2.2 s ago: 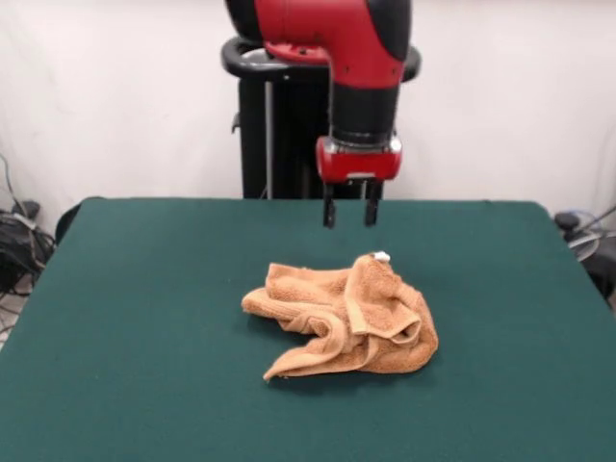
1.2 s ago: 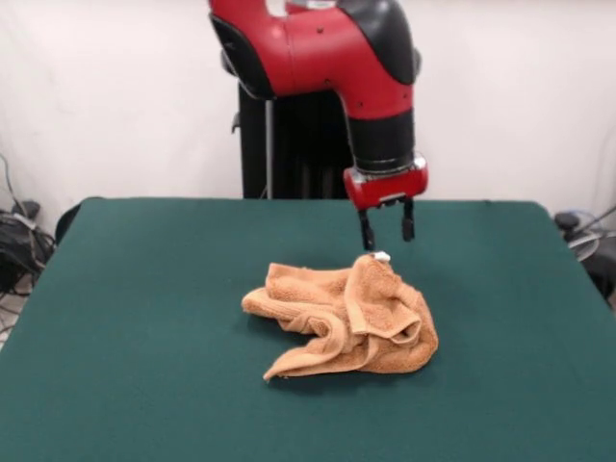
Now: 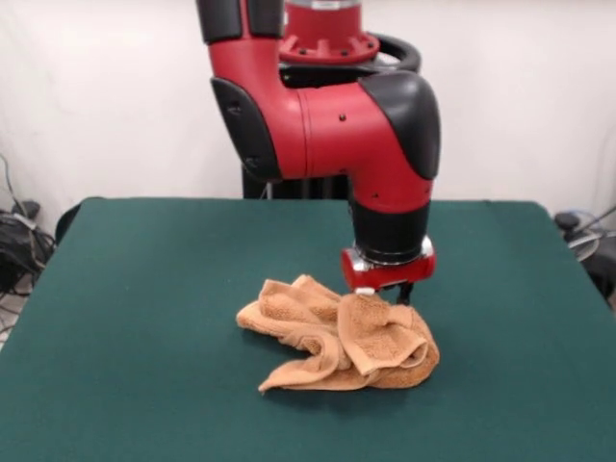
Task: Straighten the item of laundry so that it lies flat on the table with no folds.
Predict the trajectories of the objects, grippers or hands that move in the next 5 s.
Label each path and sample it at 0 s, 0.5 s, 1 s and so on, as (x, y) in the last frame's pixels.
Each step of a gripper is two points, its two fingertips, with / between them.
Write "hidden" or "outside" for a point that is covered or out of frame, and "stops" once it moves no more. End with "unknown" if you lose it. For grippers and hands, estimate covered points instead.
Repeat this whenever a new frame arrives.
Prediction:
orange towel: (344, 336) (342, 342) (329, 360) (324, 374) (325, 377) (329, 378) (335, 378) (339, 378) stops
gripper: (402, 316)/(374, 324) (397, 319)/(370, 327) (387, 328)/(358, 337) (386, 335)/(355, 345) (383, 333)/(349, 343) (385, 335)/(369, 339) (389, 342)/(389, 342) (388, 342)/(388, 342) (372, 312)/(372, 312) (334, 241)/(334, 241) (362, 258)/(362, 258)

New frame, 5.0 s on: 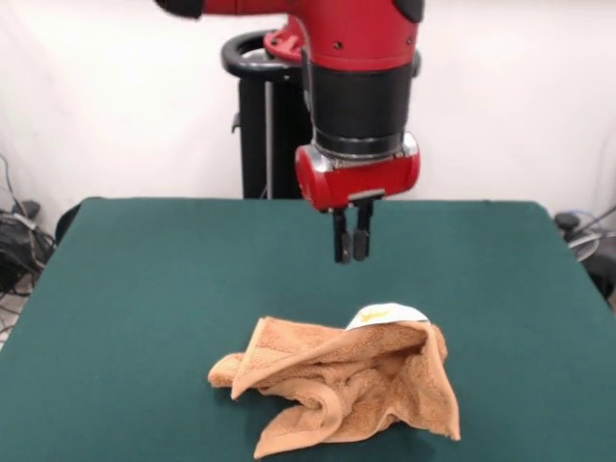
gripper: (358, 255)/(358, 255) (429, 282)/(396, 298) (490, 296)/(470, 320) (548, 297)/(544, 325) (575, 307)/(573, 335) (563, 319)/(559, 348) (508, 307)/(500, 337) (484, 300)/(475, 331) (477, 314)/(466, 345) (466, 320)/(454, 352) (453, 323)/(441, 355)

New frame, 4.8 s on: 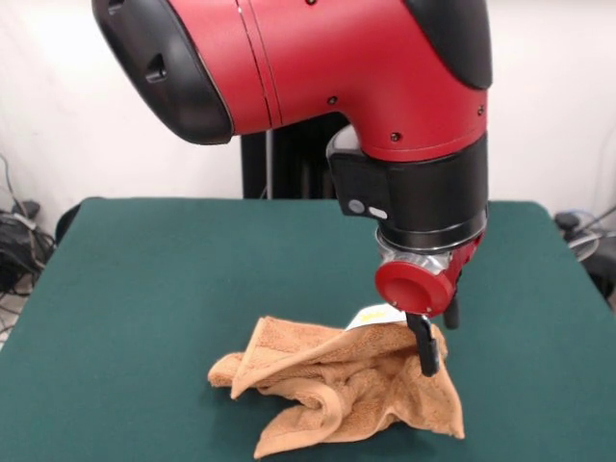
orange towel: (342, 375) (342, 375) (342, 371) (343, 368) (344, 368) (344, 368) (346, 367) (356, 360) (361, 357) (367, 351) (366, 335)
gripper: (458, 322)/(445, 354) (437, 325)/(424, 357) (385, 309)/(369, 339) (364, 294)/(347, 324) (360, 290)/(343, 320) (361, 289)/(345, 318) (363, 289)/(348, 319) (379, 278)/(371, 309) (432, 259)/(432, 282) (447, 271)/(447, 271) (431, 237)/(431, 237)

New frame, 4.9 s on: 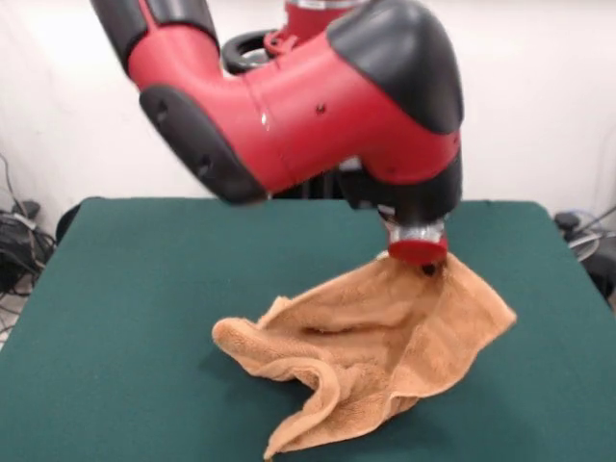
orange towel: (366, 344) (368, 308) (373, 303) (370, 300) (369, 296) (369, 294) (364, 292) stops
gripper: (438, 253)/(438, 253) (420, 194)/(420, 194) (440, 209)/(440, 209) (442, 212)/(442, 212) (414, 201)/(414, 201) (416, 211)/(416, 211) (410, 209)/(410, 209) (398, 199)/(395, 203) (401, 195)/(392, 206) (402, 190)/(393, 201) (426, 193)/(417, 205)

